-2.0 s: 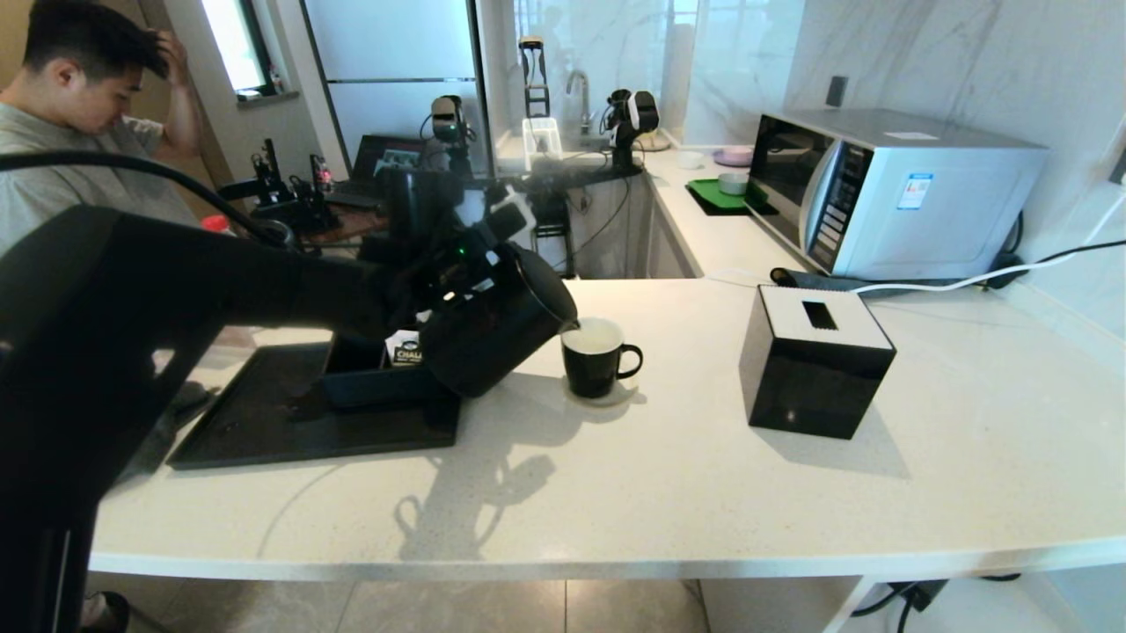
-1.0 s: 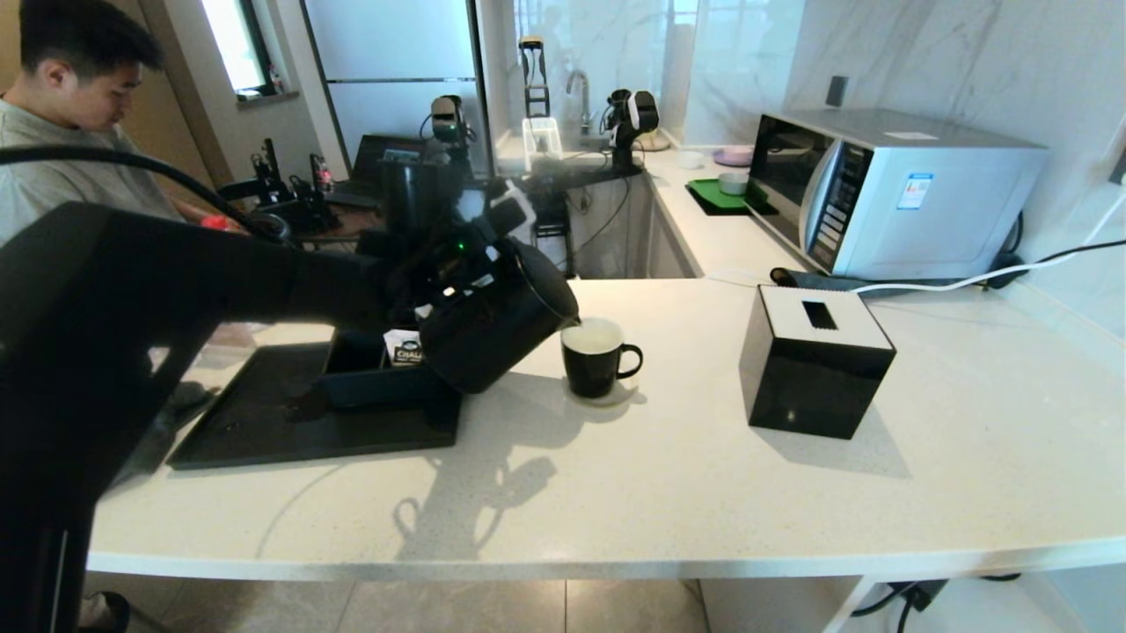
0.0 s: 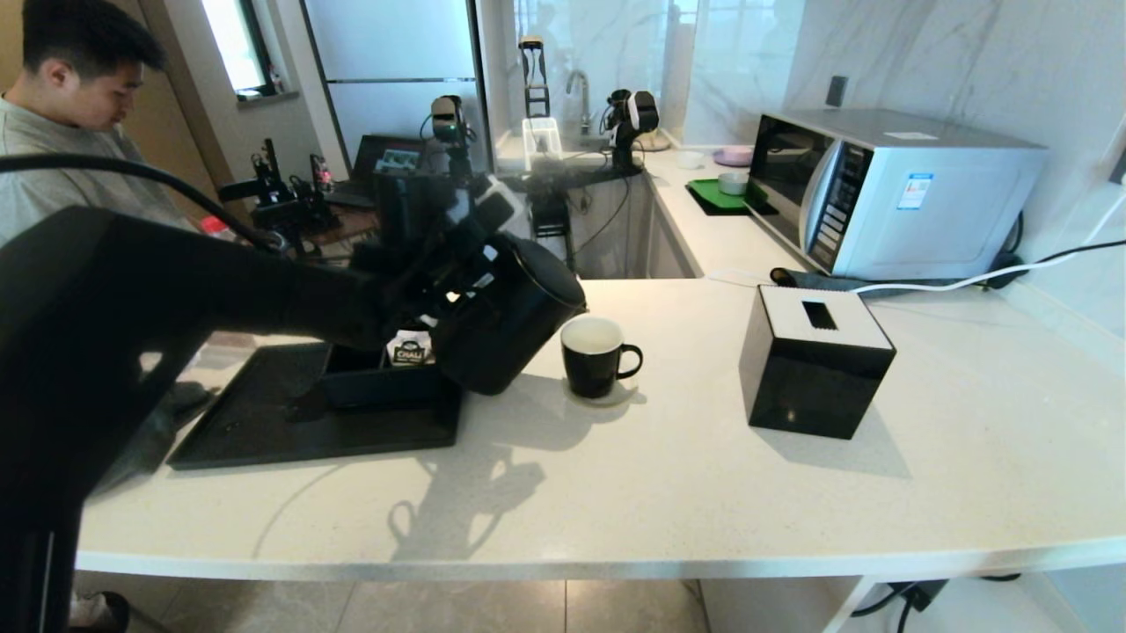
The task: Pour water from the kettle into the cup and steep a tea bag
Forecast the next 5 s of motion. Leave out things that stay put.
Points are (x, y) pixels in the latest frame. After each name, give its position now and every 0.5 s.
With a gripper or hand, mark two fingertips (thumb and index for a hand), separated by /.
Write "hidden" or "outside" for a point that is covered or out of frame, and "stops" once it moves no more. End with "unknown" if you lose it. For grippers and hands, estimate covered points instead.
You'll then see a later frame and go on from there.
black electric kettle: (501, 311) (482, 294) (463, 276) (414, 261) (328, 268) (227, 293) (162, 313) (155, 329) (177, 346) (212, 342) (237, 346)
person's hand: outside outside (232, 246)/(252, 246) outside outside outside outside (257, 251)/(276, 253) stops
robot's left gripper: (460, 217)/(472, 229) (429, 222)/(443, 231) (401, 195)/(418, 203) (330, 163)/(351, 169) (210, 186)/(235, 190) (53, 210)/(84, 209) outside/(19, 252) outside/(24, 313) (36, 326)/(61, 320) (85, 308)/(108, 303) (131, 312)/(152, 307)

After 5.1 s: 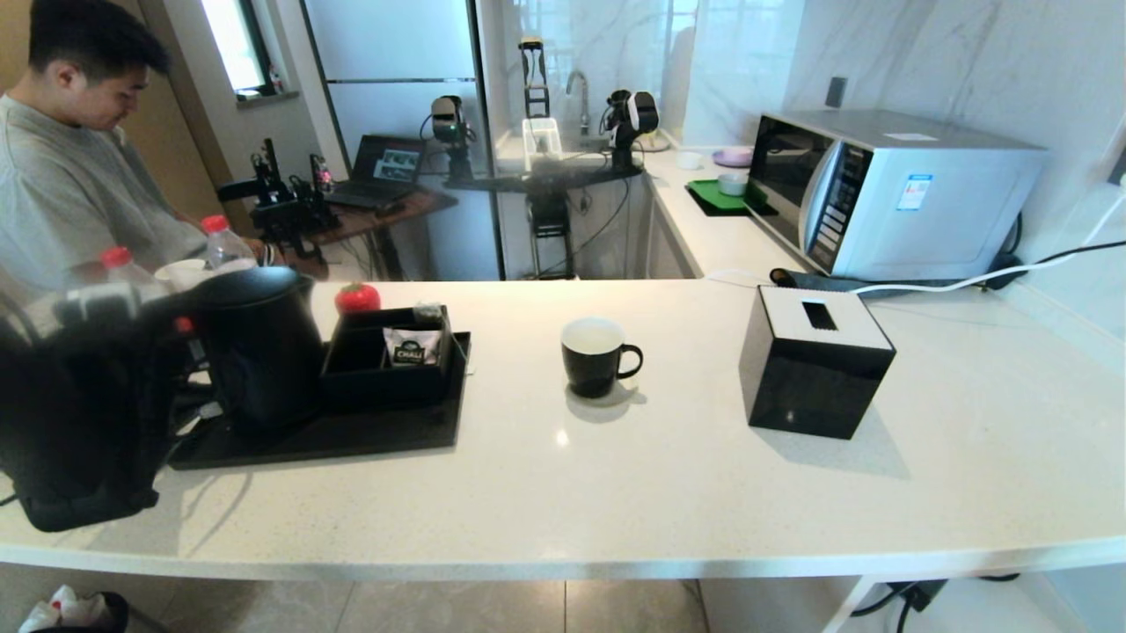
person's hand: (257, 251)/(276, 253) (259, 251)/(279, 253) (260, 250)/(281, 253) (260, 250)/(281, 253) (260, 250)/(281, 253) (260, 250)/(281, 253) (260, 250)/(281, 253) (260, 250)/(281, 253) (260, 250)/(281, 253) (260, 249)/(281, 252) (190, 193)/(204, 187)
robot's left gripper: (137, 316)/(158, 311) (142, 328)/(162, 323) (136, 338)/(156, 332) (136, 329)/(156, 324) (141, 322)/(161, 317) (150, 323)/(170, 318) (164, 321)/(184, 317) (154, 331)/(198, 321) (135, 338)/(208, 323) (111, 362)/(202, 343) (104, 387)/(163, 374)

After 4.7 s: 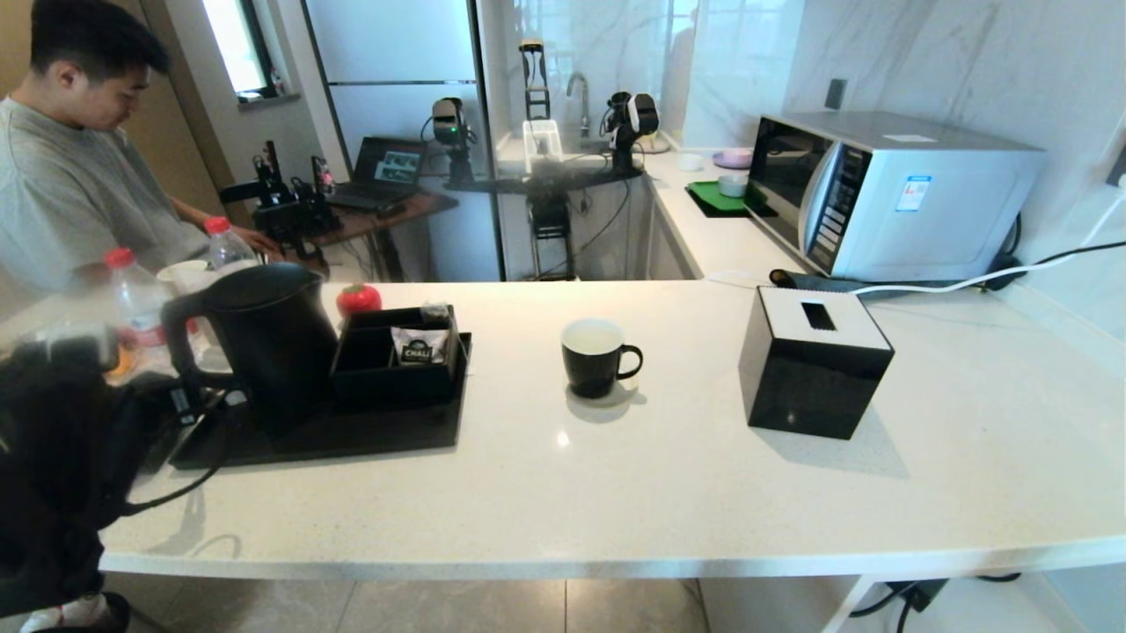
person's hand: (260, 248)/(280, 251) (128, 144)/(138, 129) (124, 137)/(133, 124) (124, 136)/(134, 121) (112, 140)/(119, 129) (109, 142)/(113, 131) (114, 141)/(120, 127) stops
robot's left gripper: (100, 376)/(188, 357) (132, 386)/(136, 385) (203, 350)/(206, 350) (304, 309)/(307, 309) (316, 285)/(318, 285) (351, 253)/(353, 253) (349, 264)/(396, 263) (371, 282)/(430, 282) (386, 296)/(446, 297) (393, 301)/(455, 302) (410, 303)/(455, 305)

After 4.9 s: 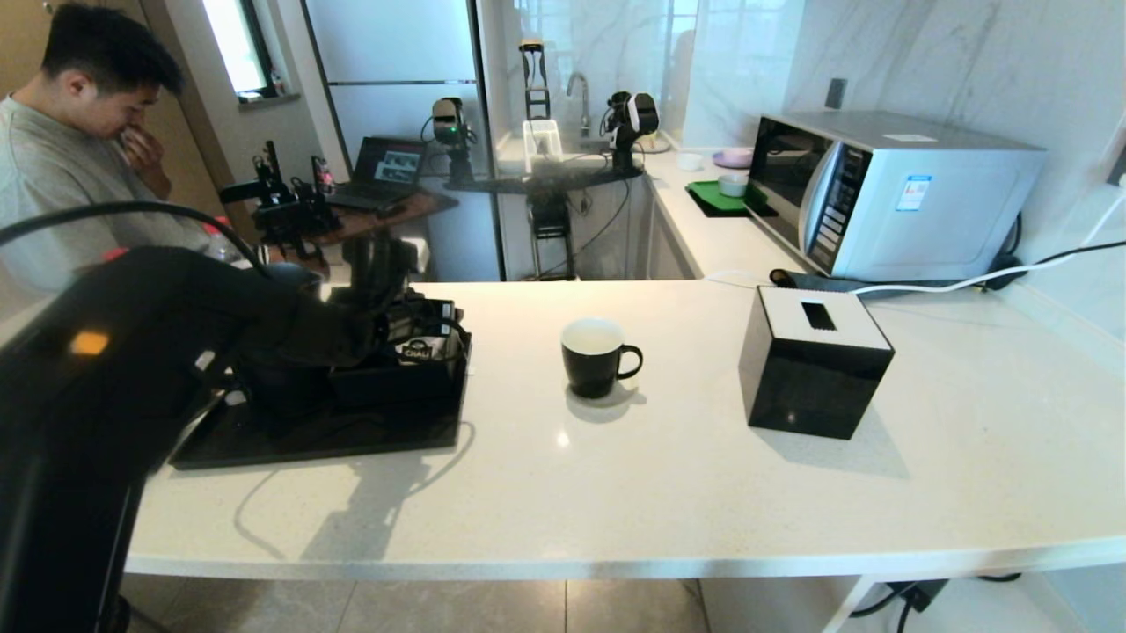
tea bag with string: hidden hidden hidden hidden hidden hidden (393, 203) (381, 167) (371, 171) (372, 201) (397, 219)
robot's left gripper: (406, 303)/(457, 304) (434, 301)/(436, 301) (432, 293)/(434, 293) (425, 278)/(427, 278) (413, 255)/(415, 256) (398, 234)/(401, 234) (379, 187)/(381, 187) (367, 142)/(370, 142) (358, 145)/(361, 145) (357, 184)/(360, 184) (389, 203)/(393, 203)

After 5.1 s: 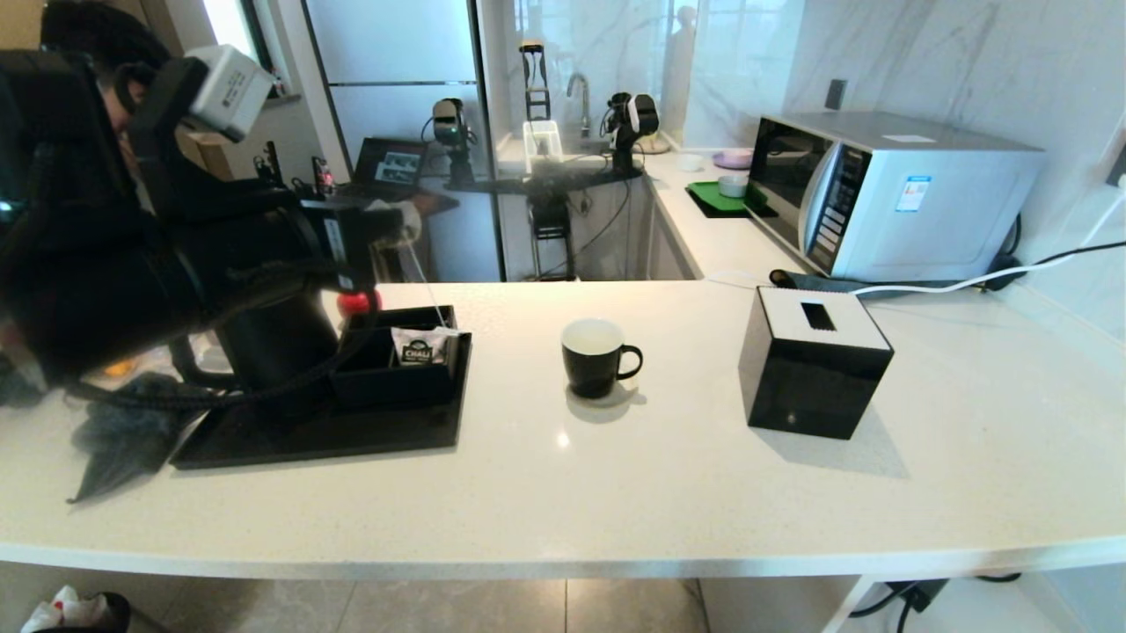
tea bag with string: (405, 223) (405, 224) (409, 229) (429, 232) (464, 243) (493, 257) (498, 260) (510, 262) stops
person's hand: outside outside outside (123, 139)/(130, 121) (128, 140)/(134, 121) (134, 141)/(138, 122) (137, 141)/(139, 123) (137, 141)/(139, 123) (135, 142)/(139, 127) (133, 156)/(143, 142) (132, 158)/(143, 144)
robot's left gripper: (393, 203)/(396, 203) (392, 203)/(396, 203) (393, 206)/(396, 206) (410, 208)/(414, 209) (454, 218)/(458, 218) (486, 238)/(489, 239) (488, 238)/(492, 239) (499, 240)/(502, 241) (504, 243)/(508, 244) (501, 237)/(505, 238) (500, 233)/(504, 234)
robot's right gripper: outside outside outside (925, 312)/(926, 311) (669, 305)/(671, 303) (563, 351)/(594, 304) (506, 382)/(554, 304) (457, 393)/(513, 303) (435, 396)/(495, 302) (435, 413)/(495, 316) (436, 432)/(490, 334)

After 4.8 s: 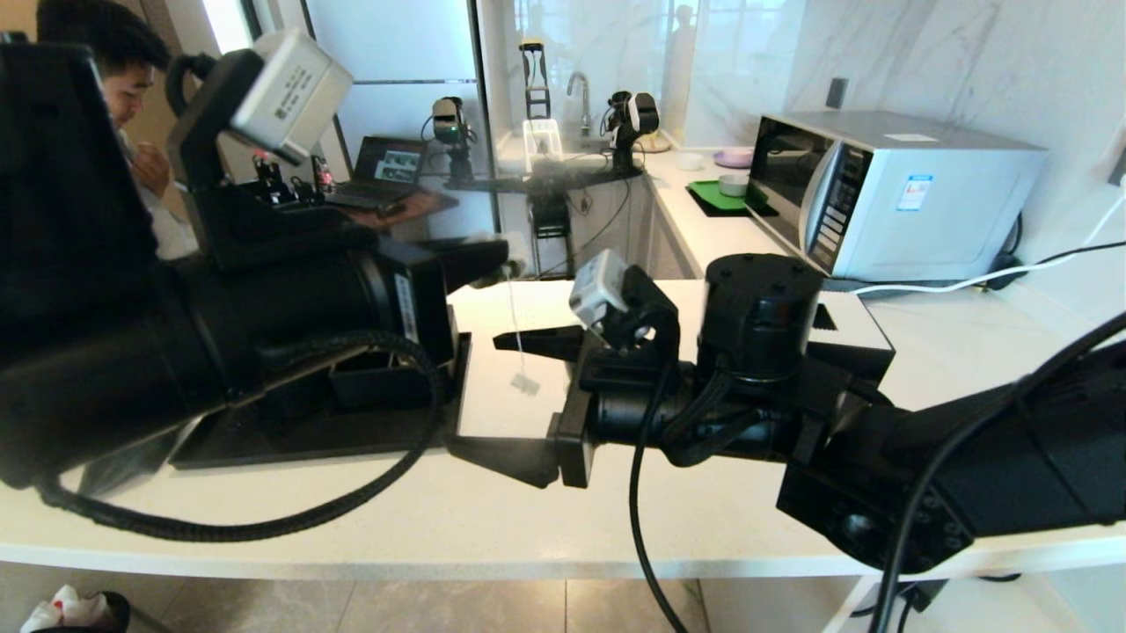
tea bag with string: (509, 260) (507, 261) (507, 263) (506, 286) (507, 317) (512, 338) (523, 358) (550, 380) (580, 403) (539, 461) (588, 410)
person's hand: (132, 158)/(143, 144) outside outside outside outside outside (174, 84)/(178, 65) (177, 84)/(178, 64) (180, 83)/(178, 64) (177, 59)/(168, 37) (163, 38)/(148, 15)
robot's left gripper: (501, 234)/(504, 235) (499, 235)/(503, 236) (499, 237)/(503, 238) (497, 254)/(501, 255) (496, 294)/(500, 296) (505, 317)/(508, 319) (509, 318)/(525, 326) (481, 321)/(550, 354) (411, 358)/(495, 390) (371, 395)/(448, 423) (374, 404)/(378, 405)
robot's right gripper: (437, 423)/(495, 324) (449, 415)/(480, 356) (465, 390)/(466, 387) (468, 384)/(469, 382) (492, 323)/(494, 321) (513, 281)/(515, 279) (513, 279)/(515, 278) (514, 279)/(515, 277) (526, 280)/(528, 279) (537, 287)/(539, 286) (551, 287)/(553, 285)

